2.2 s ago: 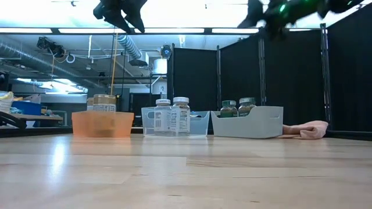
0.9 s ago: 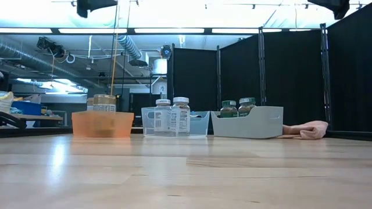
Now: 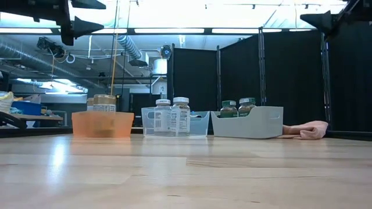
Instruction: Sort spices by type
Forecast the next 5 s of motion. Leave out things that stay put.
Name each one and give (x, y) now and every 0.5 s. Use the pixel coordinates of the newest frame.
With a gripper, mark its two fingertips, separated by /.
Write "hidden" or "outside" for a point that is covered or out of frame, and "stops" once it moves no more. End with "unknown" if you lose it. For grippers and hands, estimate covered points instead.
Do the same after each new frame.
robot's left gripper: (105, 27)/(106, 7) (103, 24)/outside (88, 7)/outside (94, 27)/outside (98, 41)/(83, 15) (93, 14)/outside (90, 6)/outside (92, 12)/outside (94, 21)/outside (93, 12)/outside (89, 9)/outside
robot's right gripper: outside/(303, 20) outside/(295, 24) (307, 10)/(292, 34) (304, 19)/(289, 42) (299, 35)/(287, 57) (299, 45)/(287, 65) stops

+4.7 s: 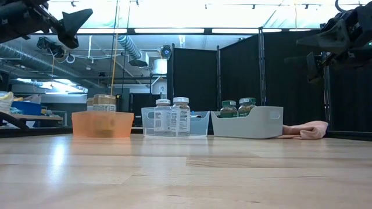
robot's left gripper: (92, 10)/outside (87, 5)/outside (84, 0)/outside stops

